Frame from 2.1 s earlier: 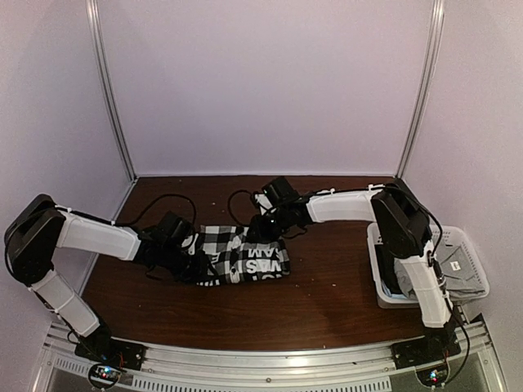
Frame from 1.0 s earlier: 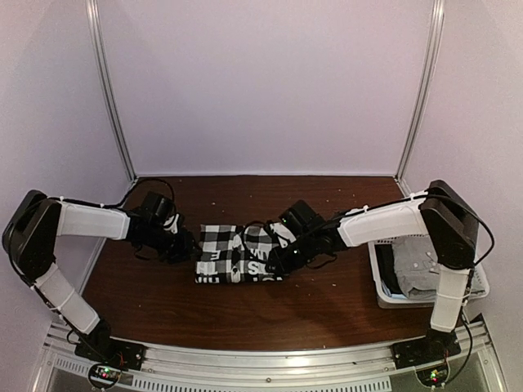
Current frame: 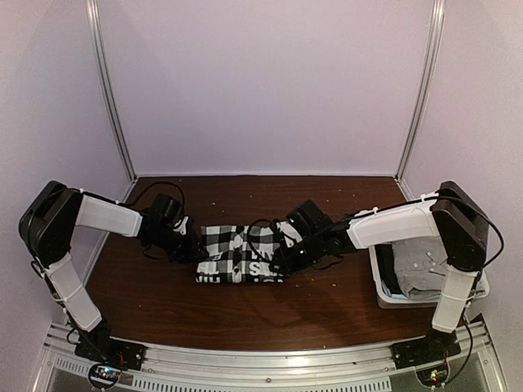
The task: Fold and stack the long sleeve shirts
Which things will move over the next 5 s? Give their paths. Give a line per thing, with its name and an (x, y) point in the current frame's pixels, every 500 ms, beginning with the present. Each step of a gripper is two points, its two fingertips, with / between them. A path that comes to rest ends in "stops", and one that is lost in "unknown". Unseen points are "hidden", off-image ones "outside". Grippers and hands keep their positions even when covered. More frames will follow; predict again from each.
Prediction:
black and white plaid shirt: (242, 255) (247, 254) (231, 249) (209, 242) (197, 226) (204, 225) (231, 241) (240, 248) stops
left gripper: (210, 255)/(206, 261) (211, 252)/(208, 257) (203, 233)/(201, 238) (194, 210)/(192, 214) (198, 193)/(195, 197) (215, 196)/(212, 200) (262, 215)/(255, 221) (260, 214)/(248, 222) (236, 218)/(224, 226) (222, 238)/(214, 246) (221, 240)/(214, 246)
right gripper: (270, 268)/(276, 274) (272, 247)/(278, 254) (252, 247)/(258, 253) (227, 252)/(232, 258) (206, 241)/(211, 248) (215, 240)/(221, 246) (265, 221)/(272, 229) (279, 228)/(285, 236) (272, 242)/(277, 250) (264, 246)/(270, 254) (263, 243)/(268, 250)

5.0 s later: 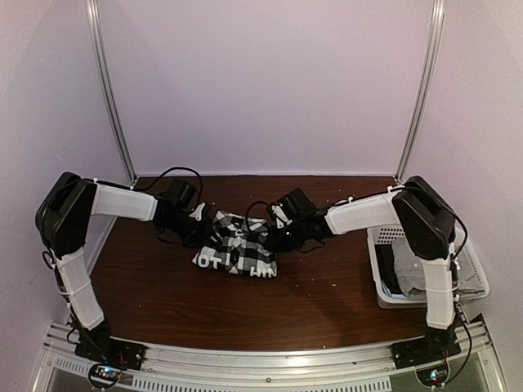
left gripper: (221, 241)/(215, 247) (213, 228)/(208, 234) (212, 233)/(205, 241) (211, 234)/(204, 241) (218, 234)/(210, 240) (216, 230)/(208, 236) (210, 256)/(205, 261) (201, 245)/(196, 250) (203, 250)/(199, 256) (208, 256)/(204, 261) (200, 256)/(197, 261)
right gripper: (263, 243)/(269, 251) (260, 233)/(266, 240) (268, 232)/(275, 239) (255, 236)/(262, 244) (244, 247)/(250, 256) (249, 255)/(256, 263) (256, 270)/(264, 277) (260, 256)/(268, 265) (268, 218)/(277, 230) (279, 199)/(291, 216) (279, 198)/(291, 216)

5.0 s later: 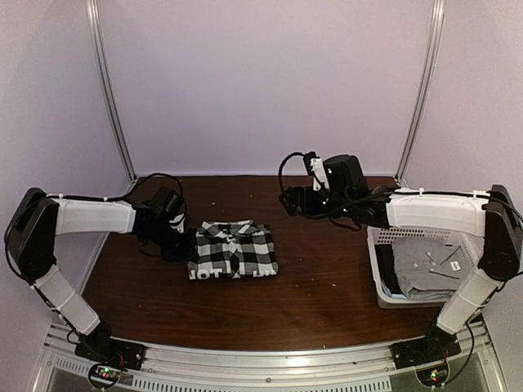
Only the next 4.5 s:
black and white plaid shirt: (233, 251) (192, 253) (151, 255) (133, 256) stops
left gripper: (199, 256)/(196, 261) (161, 256)/(158, 260) (122, 256)/(119, 260) (113, 243)/(101, 247) (125, 219)/(96, 225) (169, 188)/(155, 197) (211, 174)/(209, 180) (234, 171)/(232, 175) (236, 168)/(235, 173) (237, 167)/(235, 171)
right gripper: (279, 198)/(291, 216) (274, 199)/(287, 216) (269, 199)/(283, 216) (266, 200)/(281, 216) (265, 201)/(280, 218) (270, 192)/(286, 210) (289, 183)/(303, 204) (309, 178)/(321, 201) (320, 177)/(331, 200) (328, 175)/(337, 198)

